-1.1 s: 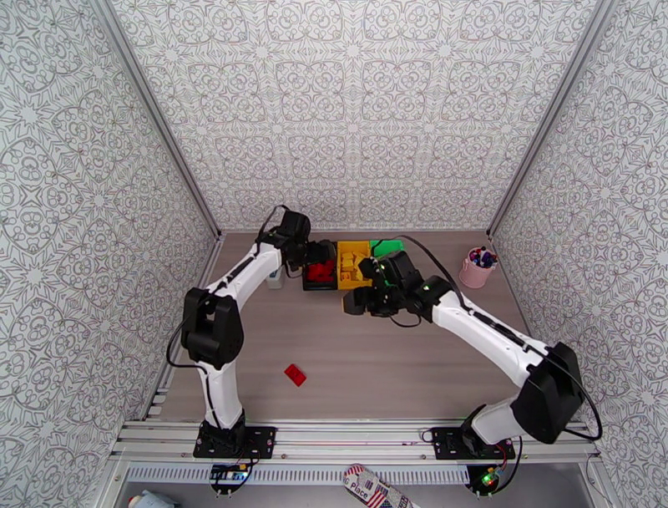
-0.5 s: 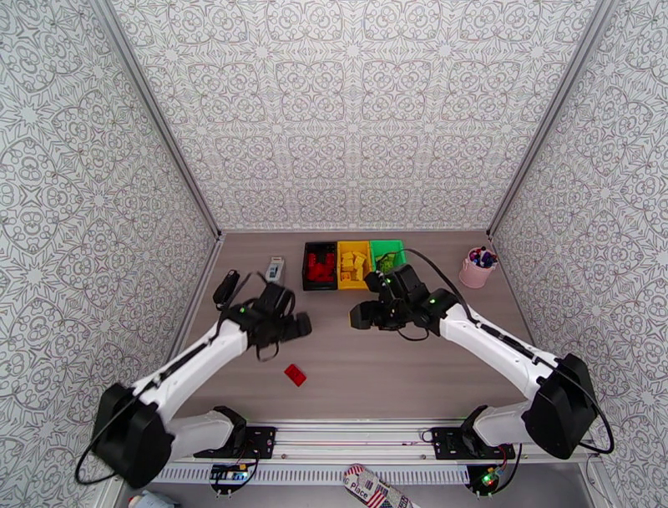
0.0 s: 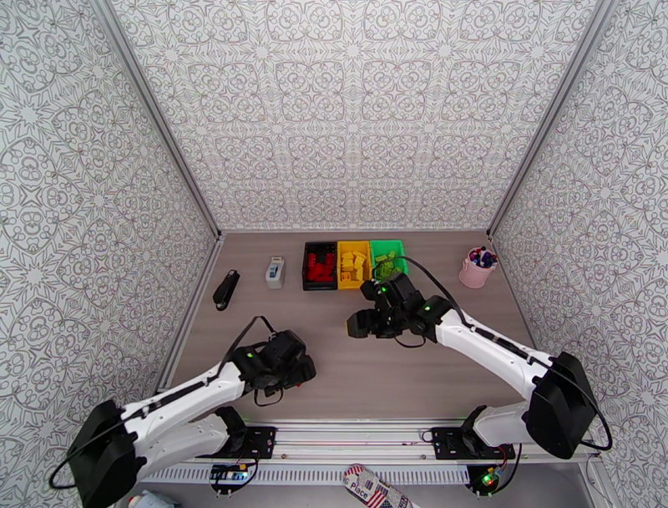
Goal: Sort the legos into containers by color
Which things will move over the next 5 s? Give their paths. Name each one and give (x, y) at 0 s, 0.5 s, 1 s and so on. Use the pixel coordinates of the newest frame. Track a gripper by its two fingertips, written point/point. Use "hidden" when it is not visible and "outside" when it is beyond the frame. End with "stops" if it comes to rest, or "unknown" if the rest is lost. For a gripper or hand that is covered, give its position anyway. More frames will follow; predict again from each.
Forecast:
red lego brick: (295, 374) hidden hidden hidden (311, 306) (322, 262) stops
left gripper: (307, 379)/(296, 364) (311, 378)/(291, 364) (306, 377)/(289, 366) (306, 373)/(292, 364) (315, 309)/(309, 300) (328, 254)/(322, 239) (315, 257)/(310, 241) (280, 286)/(254, 286) (253, 307)/(210, 318) (257, 292)/(216, 300) (260, 287)/(219, 294)
right gripper: (348, 333)/(347, 322) (348, 335)/(347, 324) (349, 336)/(348, 325) (350, 337)/(349, 325) (337, 319)/(337, 308) (352, 299)/(351, 288) (388, 296)/(389, 282) (418, 298)/(444, 297) (441, 299)/(487, 307) (437, 294)/(481, 300) (435, 292)/(478, 297)

